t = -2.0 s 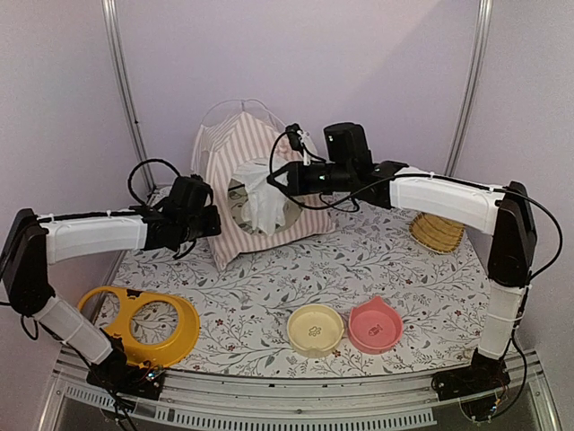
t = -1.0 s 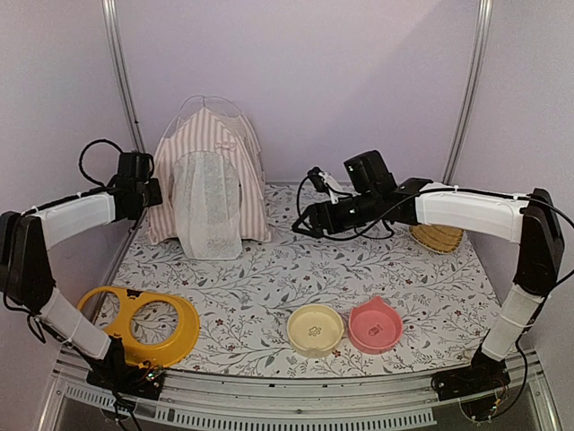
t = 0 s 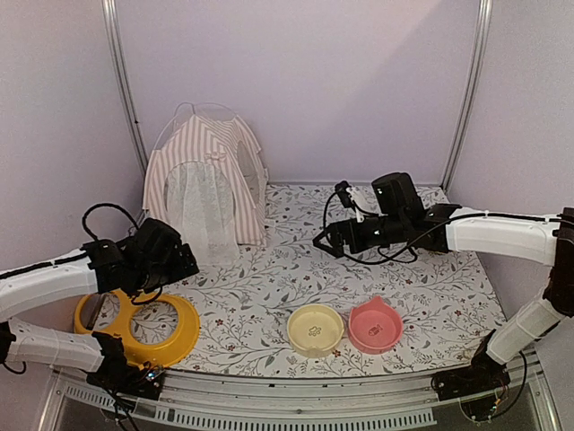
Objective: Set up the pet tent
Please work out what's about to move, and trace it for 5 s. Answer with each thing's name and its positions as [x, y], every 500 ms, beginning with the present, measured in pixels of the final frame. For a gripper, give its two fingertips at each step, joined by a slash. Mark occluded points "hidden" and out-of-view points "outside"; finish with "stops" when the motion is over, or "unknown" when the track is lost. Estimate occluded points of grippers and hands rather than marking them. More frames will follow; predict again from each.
yellow double bowl holder: [139, 325] [139, 325] [188, 314] [247, 292] [261, 286] [261, 286] [302, 280] [339, 274] stops
cream pet bowl: [315, 330] [315, 330] [315, 330] [315, 330] [315, 330] [315, 330] [315, 330] [315, 330] [315, 330] [315, 333] [309, 273]
robot's left gripper: [161, 275]/[195, 261] [169, 321]/[204, 305] [239, 293]/[273, 280] [300, 253]/[332, 244] [255, 259]/[287, 251] [216, 260]/[246, 249] [215, 262]/[244, 252] [252, 287]/[275, 287] [286, 320]/[299, 324] [297, 325]/[298, 326] [285, 258]/[287, 258]
robot's right gripper: [314, 243]/[339, 235] [317, 247]/[342, 239] [330, 239]/[357, 235] [349, 243]/[377, 241] [321, 256]/[350, 253] [307, 263]/[336, 255] [366, 257]/[396, 259] [387, 245]/[415, 252] [367, 256]/[397, 257] [381, 277]/[408, 281] [391, 298]/[415, 304]

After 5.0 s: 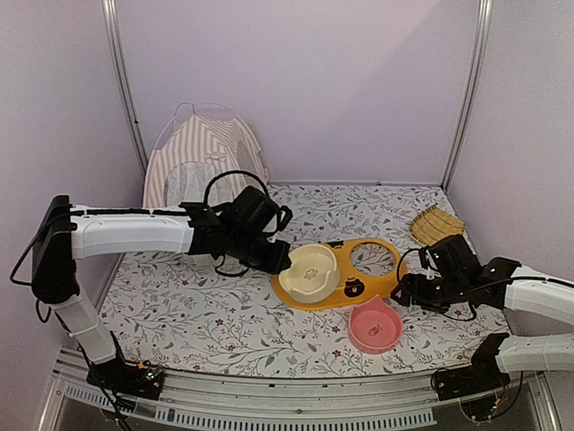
pink pet bowl: [375, 326] [378, 304] [381, 282] [384, 256] [377, 253] [373, 256] [374, 256] [370, 257] stops
robot's left gripper: [287, 265]/[288, 265] [283, 235]/[284, 236] [285, 246]/[286, 246] [291, 256]/[292, 257] [284, 242]/[301, 248] [283, 238]/[301, 243] [314, 258]/[328, 263] [305, 255]/[319, 261] [304, 248]/[320, 253] [296, 265]/[313, 271] [210, 224]/[243, 224]
robot's right gripper: [391, 295]/[415, 301] [387, 325]/[405, 328] [398, 319]/[399, 319] [408, 256]/[409, 256] [397, 251]/[402, 252] [386, 235]/[402, 239] [376, 245]/[391, 248] [375, 246]/[390, 249] [373, 240]/[390, 243] [372, 239]/[395, 244] [399, 212]/[428, 221]

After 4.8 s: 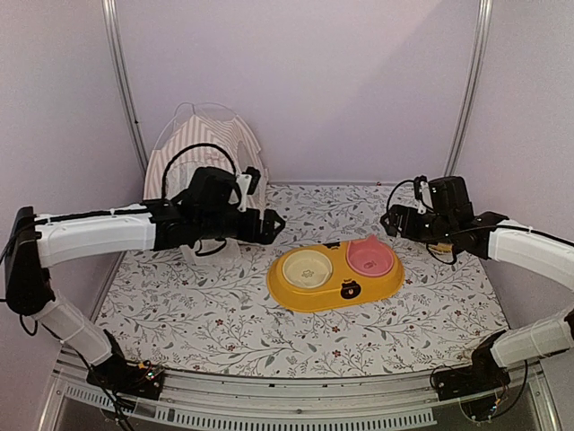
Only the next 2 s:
robot's left gripper: [250, 219]/[283, 225] [160, 229]/[190, 220] [138, 230]/[170, 226] [117, 239]/[150, 234] [124, 225]/[157, 223]
robot's right gripper: [382, 220]/[411, 227] [419, 213]/[448, 220] [441, 229]/[470, 235] [438, 221]/[467, 222] [437, 220]/[467, 221]

